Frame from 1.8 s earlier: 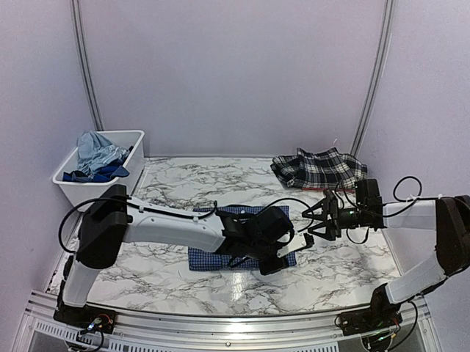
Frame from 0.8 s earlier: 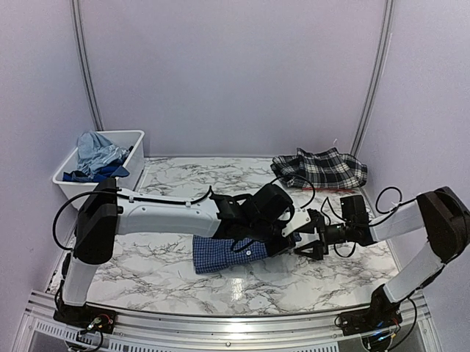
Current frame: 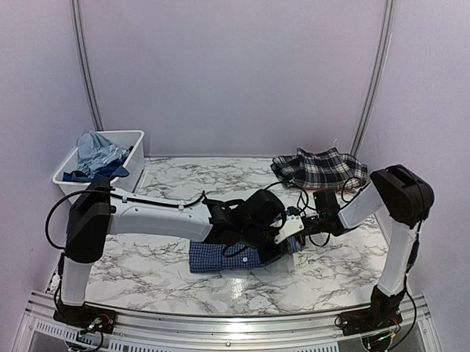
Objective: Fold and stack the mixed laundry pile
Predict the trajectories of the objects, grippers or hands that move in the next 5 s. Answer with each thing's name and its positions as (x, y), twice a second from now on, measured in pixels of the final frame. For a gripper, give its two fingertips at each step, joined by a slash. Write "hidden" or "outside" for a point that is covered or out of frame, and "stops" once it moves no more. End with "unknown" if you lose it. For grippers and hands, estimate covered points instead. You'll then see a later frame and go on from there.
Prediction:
blue checked collared shirt: (244, 238) (270, 240) (287, 234) (304, 228) (287, 232) (270, 237) (260, 240) (246, 247) (244, 247) (245, 246) (247, 244)
robot's left gripper: (288, 248)/(290, 252) (245, 211)/(265, 235) (224, 213)/(247, 235) (191, 205)/(218, 221) (169, 211)/(197, 220) (192, 219)/(217, 220) (227, 231)/(241, 231) (197, 220)/(213, 222) (262, 257)/(267, 275) (275, 278)/(276, 290) (284, 266)/(284, 267)
robot's right gripper: (272, 233)/(272, 233) (294, 225)/(294, 225) (353, 196)/(353, 196) (341, 168)/(341, 168) (244, 238)/(252, 234) (254, 175)/(265, 179) (282, 236)/(292, 239) (264, 229)/(272, 233) (293, 238)/(302, 246) (295, 249)/(308, 267) (292, 241)/(301, 264)

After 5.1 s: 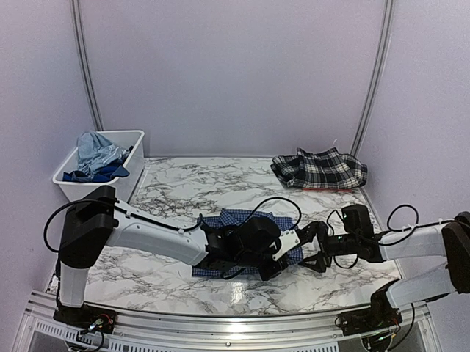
blue checked collared shirt: (248, 244) (250, 243) (251, 233) (256, 192) (278, 164) (292, 151) (310, 154) (326, 159) (322, 164) stops
robot's left gripper: (288, 259)/(288, 260) (292, 250)/(293, 252) (271, 237)/(284, 256) (218, 215)/(245, 230) (214, 223)/(241, 238) (216, 223)/(242, 238) (214, 223)/(240, 238) (207, 224)/(233, 239) (195, 215)/(223, 226) (188, 202)/(216, 205) (159, 173)/(186, 166)
robot's right gripper: (290, 238)/(299, 261) (283, 233)/(289, 250) (278, 216)/(278, 217) (270, 170)/(271, 170) (295, 140)/(295, 140) (304, 124)/(304, 124) (331, 128)/(331, 128) (354, 150)/(354, 150) (353, 144)/(367, 150) (350, 140)/(359, 144) (349, 169)/(359, 174)

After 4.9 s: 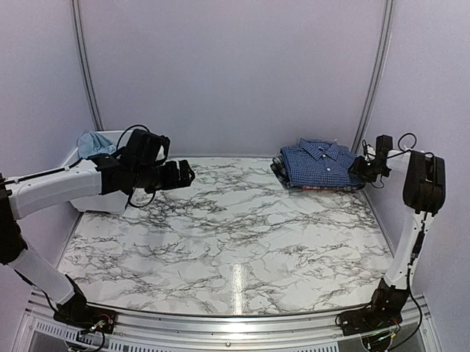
light blue printed T-shirt: (99, 155) (99, 155) (99, 157) (99, 156) (103, 133) (143, 107) (219, 134) (210, 220) (206, 231) (206, 231) (207, 235)
robot's left gripper: (167, 181)/(193, 175) (88, 144)/(113, 130) (84, 156)/(106, 147) (106, 157)/(106, 157) (90, 84)/(90, 84) (137, 31)/(137, 31) (171, 13)/(171, 13) (149, 177)/(171, 164) (129, 178)/(153, 167) (110, 188)/(134, 176) (105, 191)/(128, 179)
robot's right gripper: (348, 170)/(357, 175) (356, 137)/(371, 146) (333, 140)/(350, 147) (332, 148)/(348, 155) (331, 147)/(346, 154) (328, 147)/(343, 155) (329, 146)/(343, 154) (292, 173)/(306, 176) (202, 257)/(215, 245) (172, 279)/(185, 265) (196, 286)/(196, 286)

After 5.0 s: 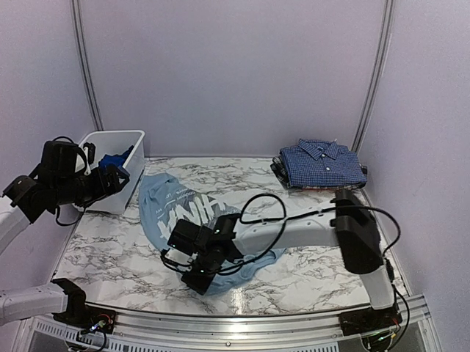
light blue printed T-shirt: (206, 234) (226, 246) (230, 249) (230, 249) (230, 249) (232, 247) (236, 244) stops
robot's left gripper: (105, 190)/(128, 178) (125, 203)/(149, 199) (139, 232)/(163, 236) (142, 226)/(167, 227) (138, 228)/(163, 227) (132, 238)/(153, 236) (125, 240)/(147, 235) (123, 250)/(139, 240) (129, 247)/(138, 242) (125, 246)/(136, 238) (126, 249)/(133, 244)
robot's right gripper: (192, 285)/(192, 285) (267, 211)/(267, 211) (277, 206)/(286, 205) (271, 237)/(279, 237) (269, 248)/(280, 248) (281, 229)/(281, 229) (308, 203)/(308, 203) stops

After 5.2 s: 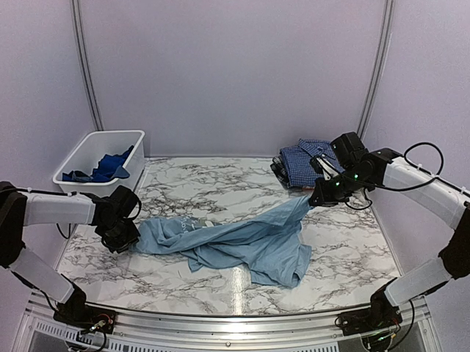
light blue printed T-shirt: (239, 243) (245, 238) (247, 200) (245, 167) (248, 146) (245, 175) (247, 233) (242, 257) (242, 257) (240, 255) (235, 246)
robot's left gripper: (127, 248)/(134, 243) (139, 223)/(139, 223) (146, 131)/(146, 131) (141, 82)/(141, 82) (94, 41)/(94, 41) (89, 21)/(89, 21) (148, 145)/(156, 141) (145, 156)/(171, 148) (174, 201)/(199, 201) (161, 206)/(185, 206) (154, 196)/(176, 194)
robot's right gripper: (310, 202)/(310, 202) (313, 189)/(313, 189) (329, 116)/(329, 116) (343, 67)/(343, 67) (402, 29)/(402, 29) (412, 3)/(412, 3) (298, 129)/(305, 128) (294, 141)/(311, 140) (293, 203)/(308, 202) (287, 206)/(299, 205) (282, 187)/(293, 186)

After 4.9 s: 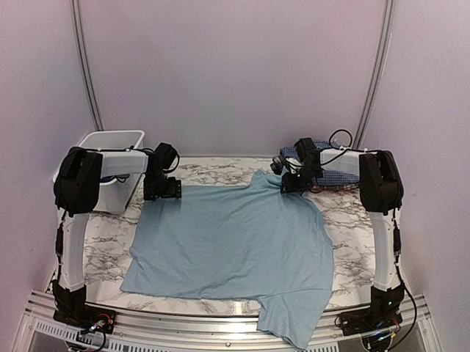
light blue printed T-shirt: (235, 246) (235, 246) (235, 244) (236, 238) (236, 237) (236, 237) (234, 235) stops
robot's left gripper: (155, 199)/(177, 197) (160, 192)/(185, 191) (158, 215)/(183, 215) (158, 201)/(183, 200) (147, 231)/(175, 226) (152, 258)/(180, 253) (144, 251)/(170, 246) (143, 243)/(168, 233) (134, 270)/(158, 258) (122, 276)/(139, 264) (124, 273)/(134, 267)
robot's right gripper: (283, 192)/(294, 191) (287, 184)/(298, 184) (299, 217)/(311, 217) (297, 191)/(309, 191) (313, 229)/(324, 231) (311, 274)/(323, 276) (302, 258)/(314, 261) (311, 255)/(322, 259) (316, 285)/(329, 286) (319, 284)/(319, 284) (320, 282)/(320, 282)

